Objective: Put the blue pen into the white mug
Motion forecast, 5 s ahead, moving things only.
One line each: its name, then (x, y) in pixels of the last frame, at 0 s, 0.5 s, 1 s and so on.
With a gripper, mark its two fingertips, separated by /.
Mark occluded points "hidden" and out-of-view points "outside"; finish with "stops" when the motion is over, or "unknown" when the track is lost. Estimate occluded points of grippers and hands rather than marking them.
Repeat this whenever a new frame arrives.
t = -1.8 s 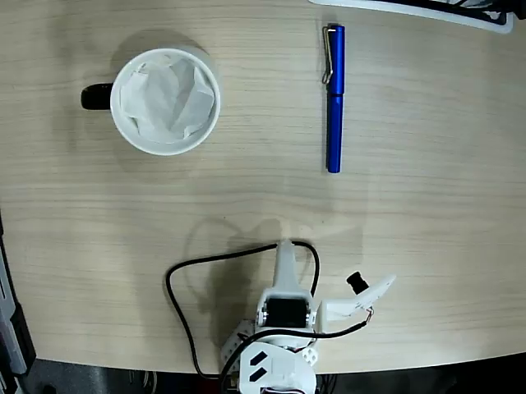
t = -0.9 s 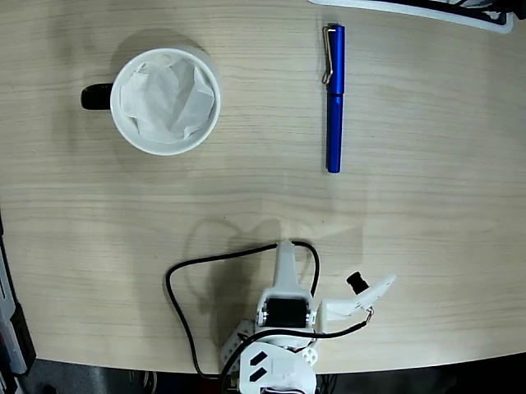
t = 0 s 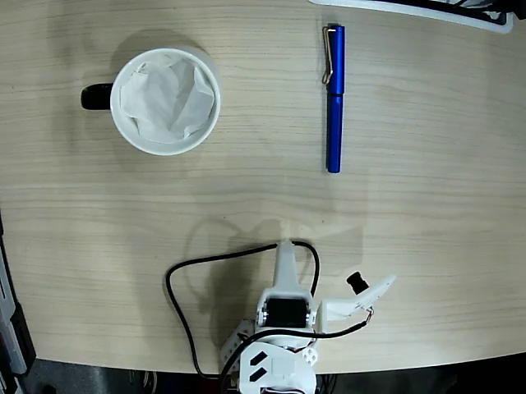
white robot gripper: (285, 241)/(285, 245) (285, 241)/(285, 245) (290, 241)/(290, 244) (317, 243)/(317, 247) (336, 210)/(336, 216) (345, 160)/(347, 165) (349, 121)/(354, 125) (329, 99)/(342, 102) (310, 80)/(343, 87) (304, 73)/(348, 83) (302, 69)/(353, 82)

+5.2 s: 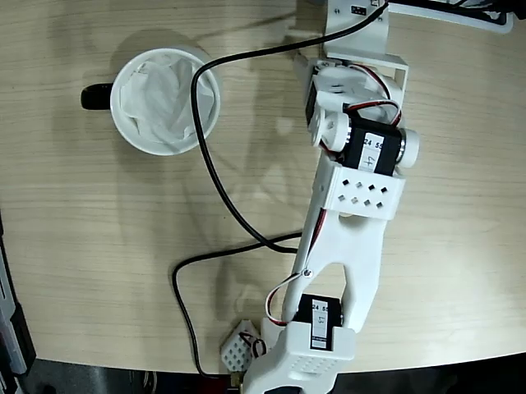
blue pen: hidden (339, 98) (338, 98) (334, 99) hidden hidden hidden (188, 78) (159, 71) (148, 96) (155, 109)
white robot gripper: (302, 68)/(351, 80) (331, 77)/(349, 80) (331, 77)/(347, 80) (327, 77)/(345, 79) (313, 73)/(334, 75) (272, 60)/(296, 60) (212, 42)/(240, 39) (167, 48)/(197, 39) (127, 67)/(160, 43) (112, 96)/(144, 74) (128, 118)/(159, 97)

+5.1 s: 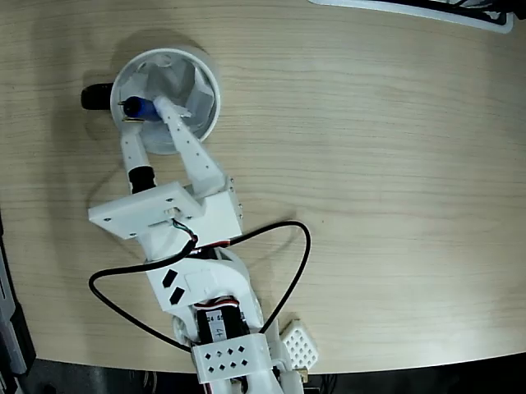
blue pen: (156, 111) (162, 111) (154, 71) (142, 76) stops
white robot gripper: (131, 121)/(161, 100) (140, 123)/(170, 101) (140, 109)/(178, 98) (166, 111)/(191, 102) (220, 146)/(236, 142) (276, 183)/(281, 184) (303, 213)/(303, 216) (291, 228)/(291, 231) (288, 234)/(288, 237) stops

